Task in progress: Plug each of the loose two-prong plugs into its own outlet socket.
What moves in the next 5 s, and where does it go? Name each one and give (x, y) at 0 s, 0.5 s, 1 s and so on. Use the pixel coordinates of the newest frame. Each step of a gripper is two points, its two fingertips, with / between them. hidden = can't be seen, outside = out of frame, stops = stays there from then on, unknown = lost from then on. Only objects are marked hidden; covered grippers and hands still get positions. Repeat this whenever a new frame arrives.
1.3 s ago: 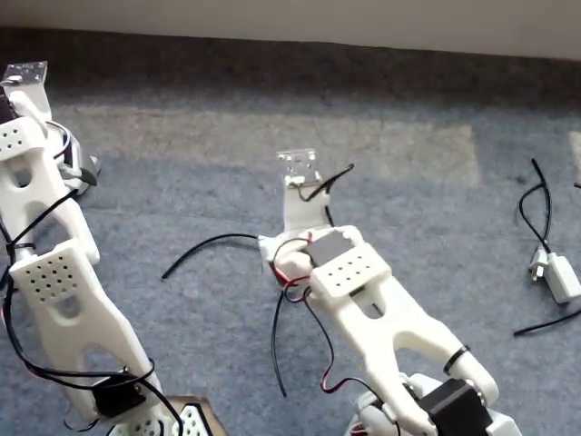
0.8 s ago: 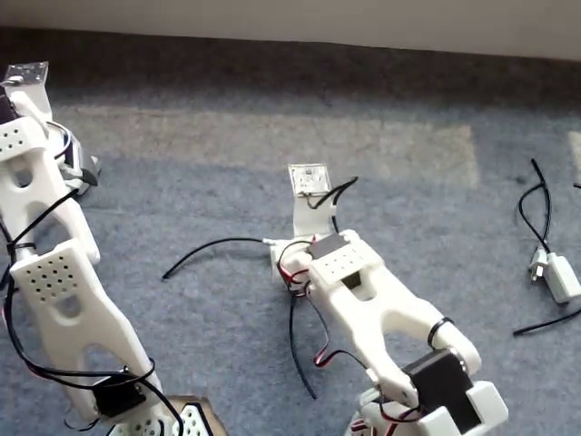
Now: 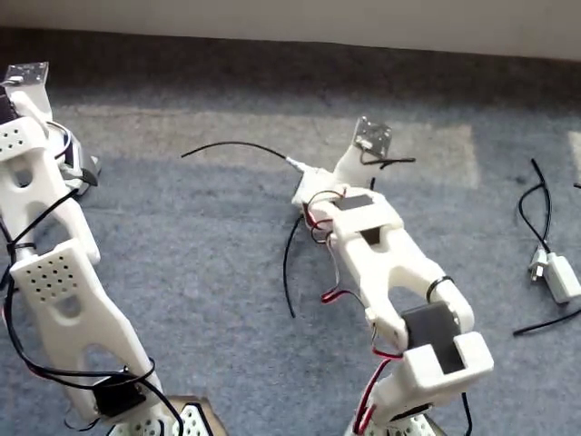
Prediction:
white socket with inserted plug: (313, 183) (290, 144) (267, 104) (249, 75) (249, 85) stops
white double outlet socket: (561, 277) (561, 277) (561, 277) (561, 277) (561, 277) hidden hidden (561, 277) (561, 277) (557, 270) (573, 202)
left gripper: (47, 209)/(97, 185) (48, 211)/(99, 188) (48, 212)/(102, 191) (48, 213)/(103, 193) (48, 213)/(103, 193) (49, 214)/(104, 196) (50, 216)/(106, 200) (62, 225)/(114, 220) (69, 229)/(119, 229) (71, 232)/(120, 231) (72, 235)/(122, 233)
right gripper: (302, 186)/(325, 193) (279, 147)/(302, 154) (256, 108)/(278, 115) (236, 78)/(260, 86) (231, 89)/(262, 96) (344, 132)/(381, 137) (537, 195)/(577, 200) (550, 277)/(579, 282) (549, 274)/(579, 277) (546, 270)/(573, 268) (557, 218)/(579, 213)

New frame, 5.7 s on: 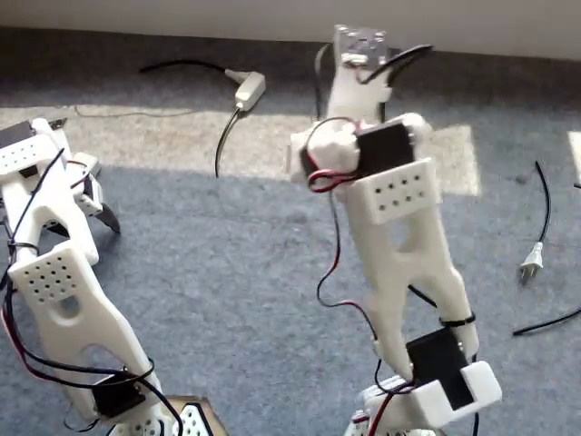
white double outlet socket: hidden hidden (216, 251) (232, 252) (241, 250) stops
left gripper: (70, 237)/(119, 233) (27, 254)/(58, 243) (2, 263)/(22, 249) (6, 268)/(27, 253) (20, 272)/(38, 258) (30, 271)/(44, 258) (33, 269)/(46, 255) (35, 271)/(49, 258) (35, 271)/(50, 258) (36, 271)/(51, 257) (49, 264)/(63, 251)
right gripper: (309, 163)/(336, 159) (238, 229)/(264, 221) (207, 270)/(231, 258) (223, 268)/(248, 258) (275, 220)/(311, 215) (420, 215)/(460, 216) (537, 256)/(572, 262) (530, 245)/(563, 254) (538, 227)/(565, 234) (536, 229)/(559, 236) (527, 254)/(556, 260)

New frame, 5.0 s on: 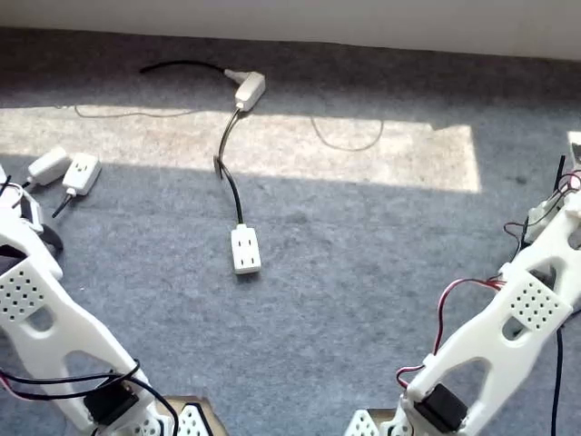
white two-prong plug with black cord: (542, 265) (543, 264) (540, 261) hidden hidden hidden (192, 292) stops
left gripper: (49, 264)/(63, 251) (49, 264)/(63, 251) (49, 264)/(64, 251) (51, 265)/(65, 252) outside outside outside outside (130, 268)/(176, 261) (174, 291)/(218, 294) (165, 289)/(209, 278)
right gripper: (527, 254)/(556, 260) (524, 262)/(553, 265) (522, 262)/(549, 265) (446, 245)/(470, 244) (348, 239)/(376, 232) (268, 246)/(304, 232) (188, 253)/(232, 232) (254, 279)/(314, 243) (356, 311)/(434, 258) (356, 314)/(433, 264) (350, 313)/(418, 263)

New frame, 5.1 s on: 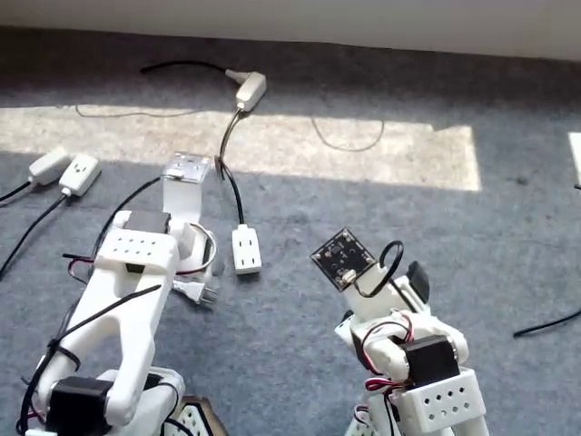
white two-prong plug with black cord: (192, 292) (192, 292) (192, 292) (188, 299) (190, 305) (192, 304) (191, 306) (188, 310) (190, 314) (177, 307) (93, 271)
left gripper: (163, 289)/(207, 275) (165, 285)/(200, 254) (176, 304)/(202, 280) (179, 296)/(204, 273) (179, 292)/(216, 264) (177, 305)/(213, 280) (174, 309)/(202, 288) (171, 316)/(196, 298) (166, 332)/(208, 305) (166, 316)/(184, 298) (83, 279)/(105, 263)

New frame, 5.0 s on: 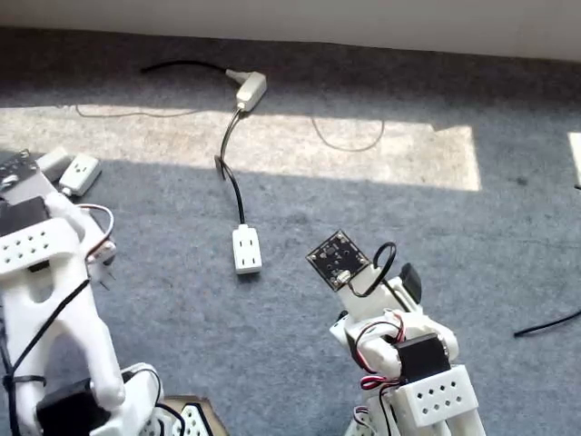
white two-prong plug with black cord: (93, 271) (34, 295) (23, 310) hidden hidden hidden (25, 319) (30, 320) (30, 320) (42, 311) (54, 300)
left gripper: (83, 279)/(105, 263) (31, 308)/(51, 296) (21, 322)/(41, 310) (28, 328)/(58, 302) (35, 335)/(79, 289) (26, 337)/(69, 295) (20, 340)/(61, 303) (25, 339)/(58, 313) (25, 346)/(69, 310) (39, 336)/(83, 298) (48, 315)/(91, 274)
right gripper: (344, 312)/(408, 263) (354, 283)/(424, 248) (356, 273)/(396, 264) (356, 275)/(388, 272) stops

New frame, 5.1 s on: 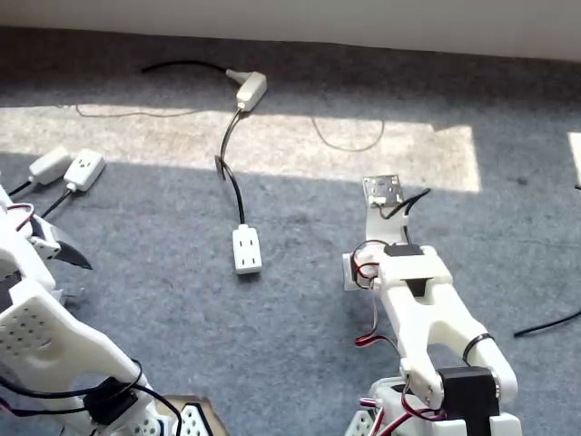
white two-prong plug with black cord: (56, 298) (56, 298) (56, 298) (58, 295) (66, 275) (71, 252) (71, 252) (71, 252) (74, 252) (77, 252) (79, 252)
left gripper: (50, 311)/(93, 269) (55, 314)/(95, 278) (60, 318)/(97, 288) (50, 307)/(83, 270) (60, 288)/(95, 251) (56, 263)/(89, 215) (56, 271)/(93, 242) (25, 282)/(51, 254) (41, 275)/(63, 248) (56, 268)/(75, 242) (65, 263)/(82, 239)

